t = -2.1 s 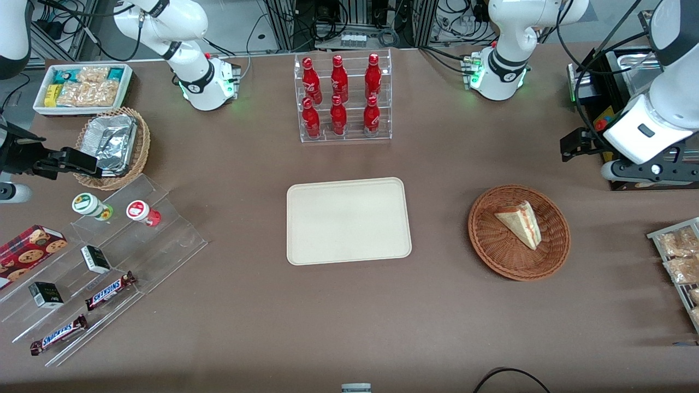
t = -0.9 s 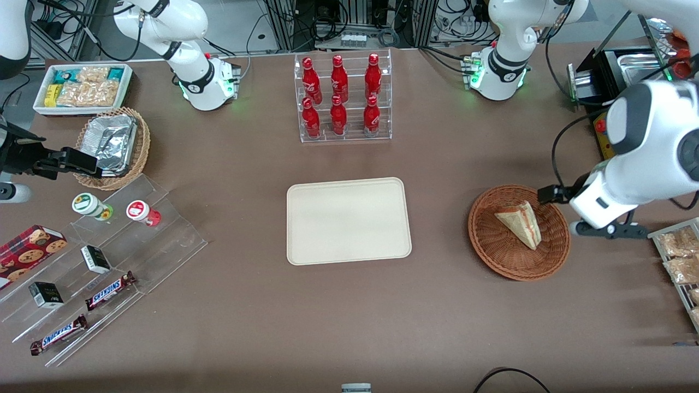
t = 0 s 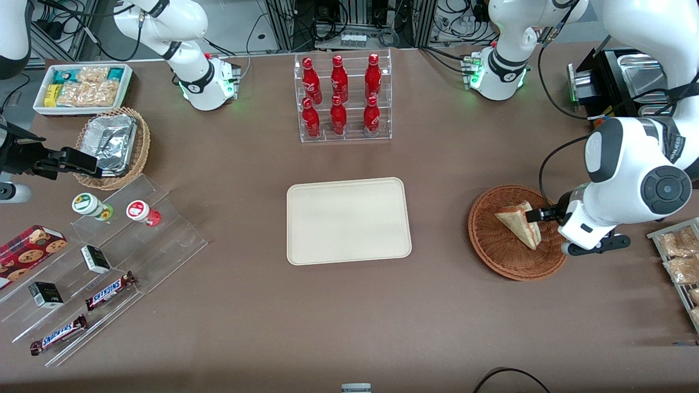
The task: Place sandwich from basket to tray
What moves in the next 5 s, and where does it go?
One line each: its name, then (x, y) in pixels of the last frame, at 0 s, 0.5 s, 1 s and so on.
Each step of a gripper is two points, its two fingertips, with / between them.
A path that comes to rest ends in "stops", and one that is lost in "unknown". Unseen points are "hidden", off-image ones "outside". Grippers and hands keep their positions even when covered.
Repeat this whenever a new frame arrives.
triangular sandwich: (521, 224) (521, 224) (521, 224) (521, 224) (521, 224) (521, 224) (521, 224) (521, 225) (527, 229) (493, 228) (442, 226)
gripper: (531, 218)/(565, 211) (525, 224)/(552, 207) (530, 223)/(555, 205) (526, 224)/(549, 204) (519, 224)/(540, 204) (517, 224)/(537, 204) (514, 222)/(532, 204) (518, 216)/(522, 211) (526, 217)/(530, 214) (497, 216)/(502, 214) (429, 207)/(435, 206)

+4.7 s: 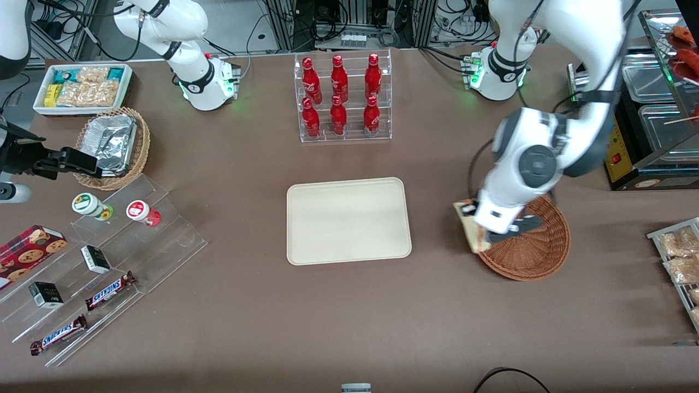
triangular sandwich: (474, 226) (425, 225) (376, 225) (365, 222) (361, 217) stops
gripper: (472, 212)/(477, 210) (410, 208)/(415, 207) (377, 211)/(382, 211) (365, 209)/(370, 208) (357, 199)/(361, 198) (361, 199)/(365, 199) (360, 198)/(365, 198) (360, 201)/(367, 200) (355, 202)/(371, 199) (347, 203)/(376, 198) (348, 200)/(378, 194)

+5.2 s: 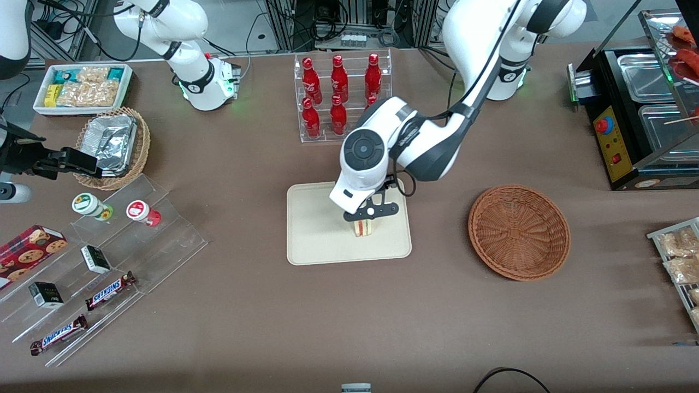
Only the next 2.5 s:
gripper: (350, 194)/(382, 189) (385, 200)/(421, 201) (460, 206)/(499, 211) (528, 198)/(568, 199) (543, 182)/(585, 182) (562, 157)/(605, 155)

